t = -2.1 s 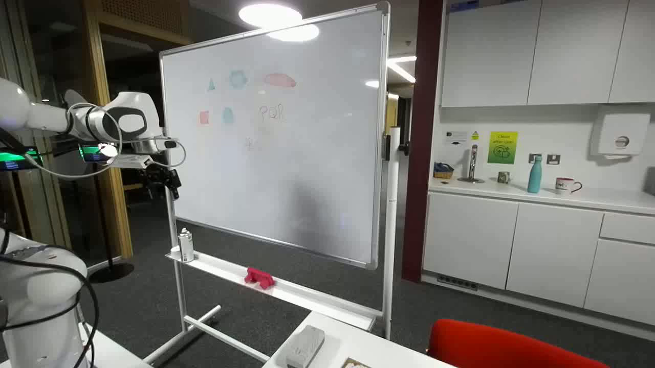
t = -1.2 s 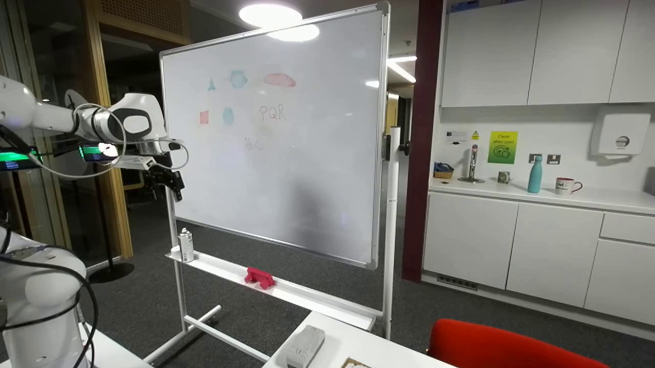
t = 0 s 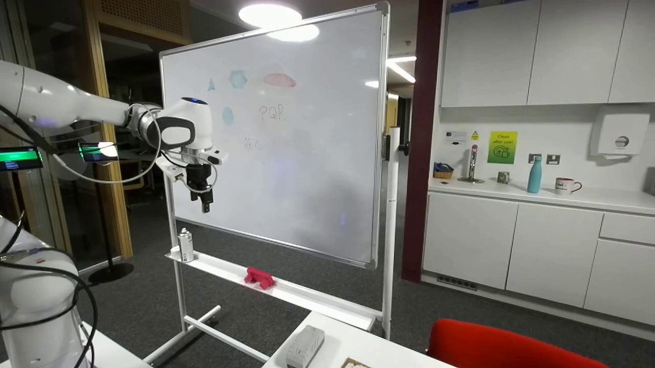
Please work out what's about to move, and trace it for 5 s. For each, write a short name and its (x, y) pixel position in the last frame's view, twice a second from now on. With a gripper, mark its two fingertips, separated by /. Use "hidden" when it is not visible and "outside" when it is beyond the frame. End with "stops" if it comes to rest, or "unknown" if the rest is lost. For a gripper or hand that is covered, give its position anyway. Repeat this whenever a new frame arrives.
gripper: (207, 212)/(196, 201) (226, 225)/(215, 216) (243, 236)/(231, 226) (244, 234)/(231, 226) (272, 246)/(257, 240) (289, 260)/(272, 254) (292, 258)/(275, 253) (308, 270)/(288, 266) (314, 293)/(290, 287) (320, 315)/(295, 306) (327, 324)/(302, 313)

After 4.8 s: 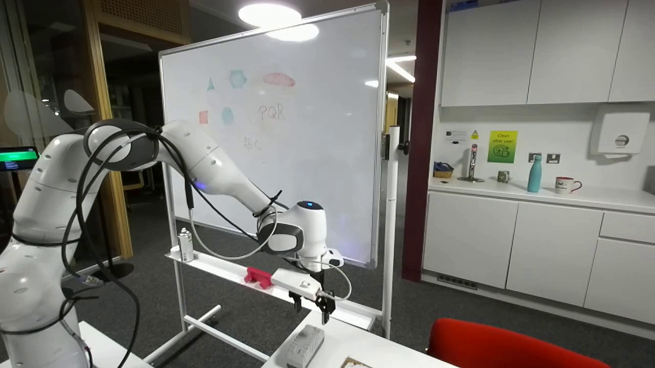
grey whiteboard eraser: (305, 348) (305, 348) (305, 348) (305, 348) (305, 348) (305, 348) (305, 348) (303, 341) (300, 333) (296, 325) (287, 318)
gripper: (325, 323)/(300, 313) (327, 323)/(303, 313) (327, 326)/(302, 317) (324, 336)/(299, 328) (320, 341)/(295, 333) (320, 344)/(296, 335) (317, 347)/(301, 340) (318, 346)/(303, 340) (315, 335)/(299, 331) (307, 319)/(292, 315) (297, 312)/(283, 311)

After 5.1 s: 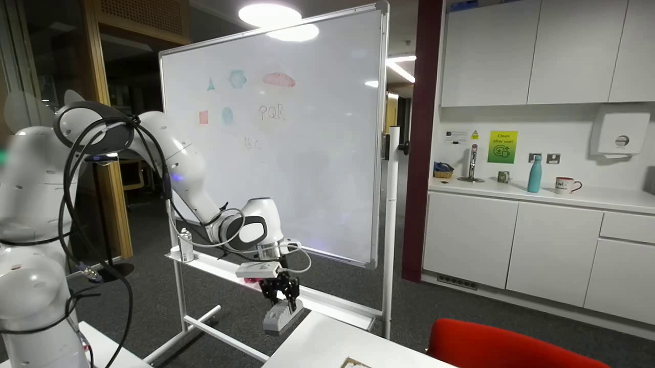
grey whiteboard eraser: (283, 316) (267, 319) (261, 320) (261, 320) (261, 320) (261, 320) (259, 307) (249, 284) (235, 271) (228, 266) (225, 264)
gripper: (294, 311)/(280, 311) (276, 314)/(262, 315) (272, 316)/(257, 316) (271, 316)/(257, 316) (271, 316)/(257, 316) (271, 316)/(257, 316) (270, 304)/(255, 305) (261, 276)/(247, 279) (241, 262)/(227, 266) (236, 258)/(222, 261) (236, 258)/(222, 262)

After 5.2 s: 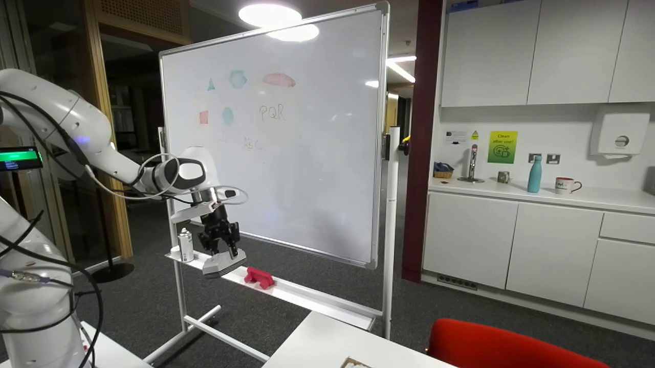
grey whiteboard eraser: (224, 264) (212, 243) (202, 216) (198, 205) (203, 196) (212, 178) (220, 162) (222, 162) (224, 161) (229, 156) (234, 151)
gripper: (235, 258)/(221, 261) (222, 239)/(209, 243) (212, 209)/(199, 212) (207, 200)/(195, 201) (207, 202)/(195, 203) (215, 181)/(204, 180) (229, 158)/(218, 159) (231, 157)/(220, 158) (231, 158)/(220, 159) (236, 154)/(226, 155) (241, 147)/(230, 149)

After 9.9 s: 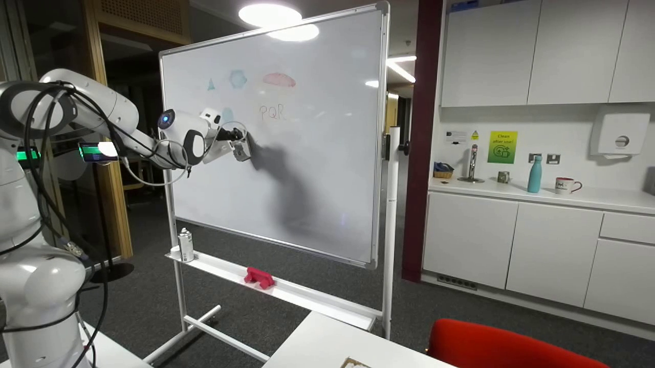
grey whiteboard eraser: (241, 145) (242, 148) (243, 147) (244, 147) (245, 147) (246, 146) (247, 145) (253, 142) (258, 140) stops
gripper: (244, 140)/(235, 145) (245, 143)/(235, 148) (245, 142)/(236, 147) (247, 142)/(238, 148) (248, 142)/(238, 148) (249, 141)/(239, 146) (251, 140)/(241, 144) (259, 138)/(249, 141) stops

